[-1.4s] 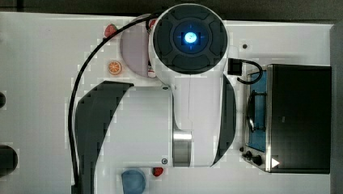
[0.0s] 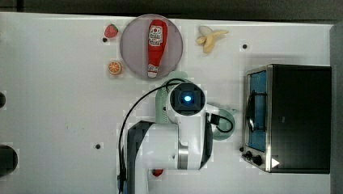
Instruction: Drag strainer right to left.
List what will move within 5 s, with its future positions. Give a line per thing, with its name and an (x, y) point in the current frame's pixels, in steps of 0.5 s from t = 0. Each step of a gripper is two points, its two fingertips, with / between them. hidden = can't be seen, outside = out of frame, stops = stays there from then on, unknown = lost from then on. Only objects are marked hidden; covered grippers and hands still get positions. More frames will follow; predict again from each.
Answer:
green oval strainer: (178, 110) (178, 110) (178, 110) (172, 109) (155, 112) (142, 114) (121, 114) (110, 110) (97, 106) (84, 106) (73, 110)
gripper: (189, 134)/(175, 111) (180, 124)/(175, 102) (167, 127)/(165, 105) (156, 124)/(154, 102) (136, 126)/(135, 104) (122, 127)/(122, 104) (109, 127)/(110, 105) (96, 121)/(97, 99) (85, 116)/(86, 94) (68, 116)/(70, 94) (58, 123)/(60, 101)

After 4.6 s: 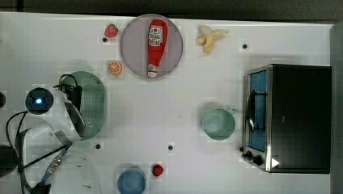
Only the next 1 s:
green oval strainer: (82, 106) (72, 110) (74, 110)
gripper: (66, 117)/(69, 95) (58, 124)/(59, 102) (62, 133)/(59, 109)

